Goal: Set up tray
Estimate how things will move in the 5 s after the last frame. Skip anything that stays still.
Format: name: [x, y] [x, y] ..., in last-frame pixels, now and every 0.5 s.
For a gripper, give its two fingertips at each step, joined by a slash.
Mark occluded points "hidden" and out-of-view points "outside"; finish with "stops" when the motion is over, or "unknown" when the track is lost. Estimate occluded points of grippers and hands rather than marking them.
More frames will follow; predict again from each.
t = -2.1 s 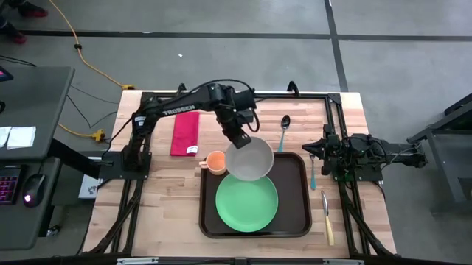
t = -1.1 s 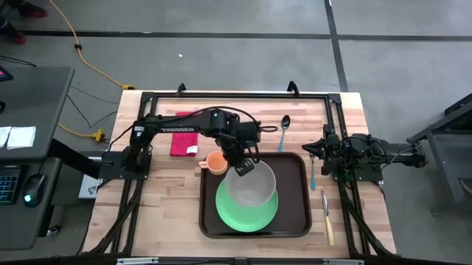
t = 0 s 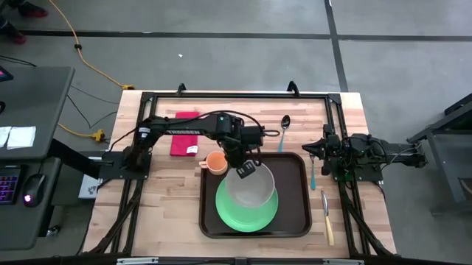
grey bowl: [249, 184] [247, 188] [248, 189] [246, 191] [247, 194] [247, 197] stops
robot's left gripper: [239, 167]/[239, 167] [238, 171]/[238, 171] [239, 170]/[239, 171] [239, 170]/[239, 170] [241, 174]/[241, 174] [242, 178]/[242, 178] stops

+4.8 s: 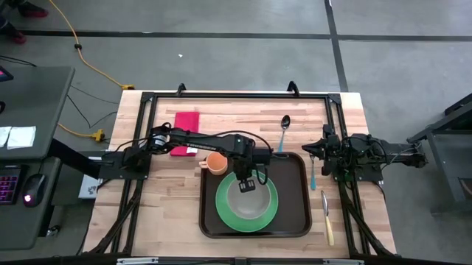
robot's left gripper: [244, 178]/[244, 178] [243, 181]/[243, 181] [243, 182]/[243, 182] [242, 181]/[243, 181] [242, 178]/[243, 182] [242, 178]/[243, 183] [242, 178]/[243, 183] [242, 178]/[243, 183] [242, 178]/[244, 182] [242, 174]/[244, 183] [241, 177]/[245, 188]

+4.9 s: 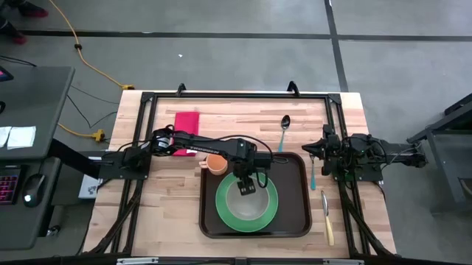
robot's left gripper: [241, 176]/[245, 186] [244, 174]/[247, 185] [240, 170]/[244, 182] [243, 167]/[247, 179] [243, 171]/[246, 182] [235, 164]/[239, 176] [233, 142]/[238, 154] [231, 133]/[237, 144] [231, 129]/[236, 140] [223, 120]/[229, 130] [201, 121]/[209, 130]

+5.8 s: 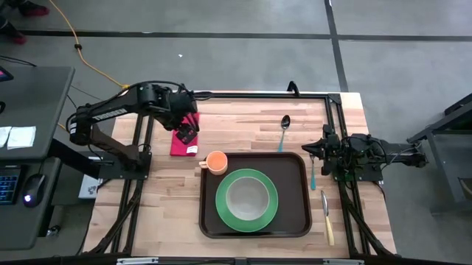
robot's left gripper: [179, 124]/[188, 133] [178, 123]/[187, 132] [177, 119]/[186, 127] [174, 120]/[183, 128] [172, 124]/[181, 130] [170, 126]/[179, 131] [170, 130]/[180, 134] [172, 127]/[181, 130] [171, 125]/[180, 127] [173, 128]/[182, 131] [173, 131]/[183, 133]

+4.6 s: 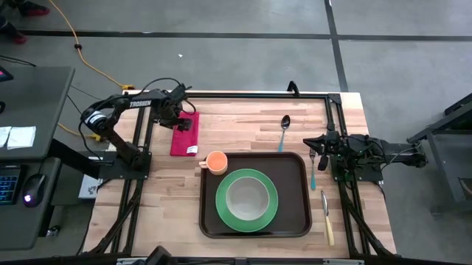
pink cloth napkin: [184, 134] [184, 134] [184, 134] [184, 133] [184, 133] [184, 131] [186, 127] [184, 117] [187, 109] [195, 96] [214, 91]
robot's left gripper: [173, 129]/[183, 131] [173, 131]/[183, 133] [174, 132]/[182, 133] [178, 132]/[180, 133] [178, 131]/[179, 131] [180, 128]/[180, 128] [182, 122]/[182, 122] [181, 114]/[181, 114] [182, 109]/[182, 109] [192, 96]/[192, 96] [209, 92]/[209, 92]

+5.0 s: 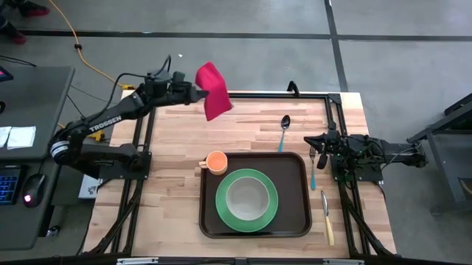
pink cloth napkin: [214, 91] [224, 102] [241, 109] [259, 116] [269, 127] [270, 134] [276, 142] [283, 143] [283, 144] [284, 147] [283, 148]
robot's left gripper: [209, 92]/[209, 92] [219, 102]/[219, 102] [227, 112]/[227, 112] [254, 118]/[254, 118] [265, 130]/[265, 130] [266, 137]/[266, 137] [275, 144]/[275, 144] [280, 146]/[280, 146] [280, 146]/[280, 146] [281, 150]/[281, 150] [280, 151]/[280, 151]
robot's right gripper: [303, 139]/[303, 139] [303, 139]/[303, 139] [303, 139]/[303, 139] [303, 141]/[303, 141] [302, 140]/[302, 140] [302, 143]/[302, 143] [302, 146]/[302, 145] [303, 149]/[303, 144] [302, 153]/[300, 146] [299, 154]/[298, 146] [299, 156]/[296, 148]

